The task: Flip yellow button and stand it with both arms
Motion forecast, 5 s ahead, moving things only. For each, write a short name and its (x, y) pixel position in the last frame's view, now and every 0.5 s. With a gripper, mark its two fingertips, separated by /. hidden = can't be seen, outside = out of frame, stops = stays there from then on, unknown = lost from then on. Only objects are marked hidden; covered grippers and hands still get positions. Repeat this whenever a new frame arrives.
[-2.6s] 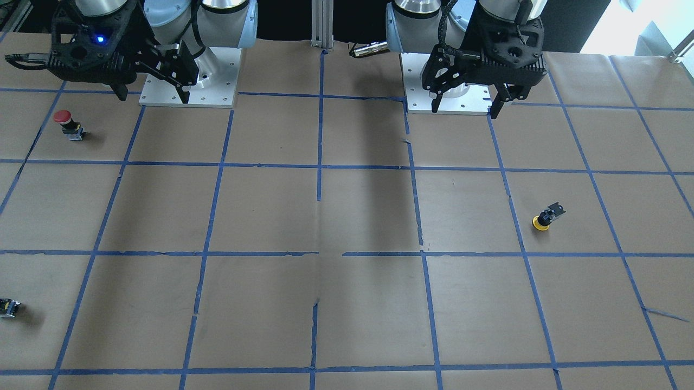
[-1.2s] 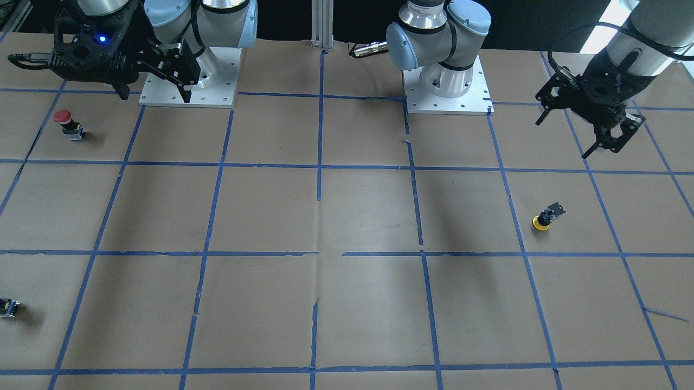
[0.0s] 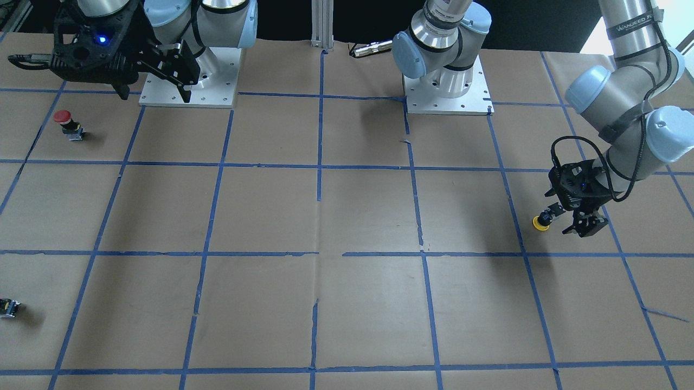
yellow push button: (549, 217) (549, 217) (547, 216) (529, 213) (493, 218) (426, 197) (356, 173) (286, 149) (248, 122) (216, 93) (212, 86)
robot's left gripper: (565, 230)/(549, 196) (561, 229)/(547, 195) (554, 223)/(547, 205) (535, 218)/(530, 206) (479, 221)/(474, 208) (419, 208)/(415, 194) (354, 192)/(351, 176) (295, 160)/(294, 142) (242, 118)/(244, 98) (222, 97)/(226, 76) (222, 98)/(227, 77)
robot's right gripper: (185, 97)/(129, 94) (184, 97)/(127, 94) (183, 95)/(126, 92) (183, 95)/(126, 92) (184, 95)/(128, 93) (185, 94)/(129, 92) (203, 91)/(151, 93) (223, 83)/(180, 92) (212, 83)/(180, 95) (205, 85)/(176, 94) (203, 71)/(176, 78)

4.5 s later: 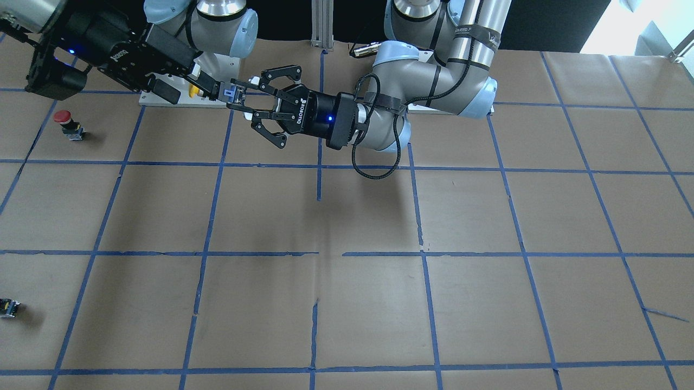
yellow push button: (215, 92) (212, 86) (211, 86) (211, 86) (211, 85) (210, 85) (186, 85) (154, 90) (77, 127) (60, 145) (43, 164)
robot's left gripper: (222, 97)/(226, 76) (222, 98)/(227, 77) (222, 97)/(227, 76) (222, 97)/(226, 76) (220, 99)/(226, 69) (217, 106)/(231, 48) (262, 130)/(263, 74) (332, 126)/(309, 74) (413, 126)/(372, 95) (472, 117)/(423, 108) (496, 101)/(444, 102)
robot's right gripper: (204, 85)/(175, 94) (203, 71)/(177, 78) (206, 70)/(184, 76) (206, 74)/(192, 78) (205, 74)/(194, 77) (204, 74)/(193, 77) (185, 75)/(174, 77) (153, 79)/(137, 80) (84, 115)/(63, 115) (43, 142)/(20, 142) (37, 161)/(15, 161)

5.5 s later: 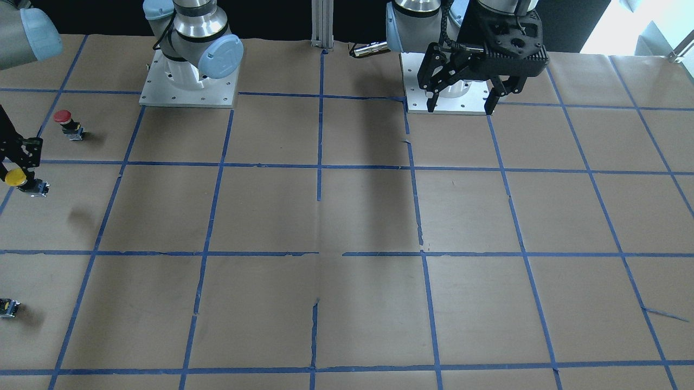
yellow push button: (26, 182) (29, 196) (33, 200) (37, 203) (41, 207) stops
robot's left gripper: (487, 116)/(434, 114) (502, 125)/(446, 125) stops
robot's right gripper: (31, 179)/(10, 180) (34, 190)/(14, 191) (39, 197)/(18, 198) (40, 198)/(18, 199) (46, 197)/(14, 198) (53, 187)/(7, 187) (53, 168)/(8, 167) (76, 149)/(29, 147) (129, 115)/(75, 114) (174, 93)/(119, 95) (182, 89)/(129, 89)

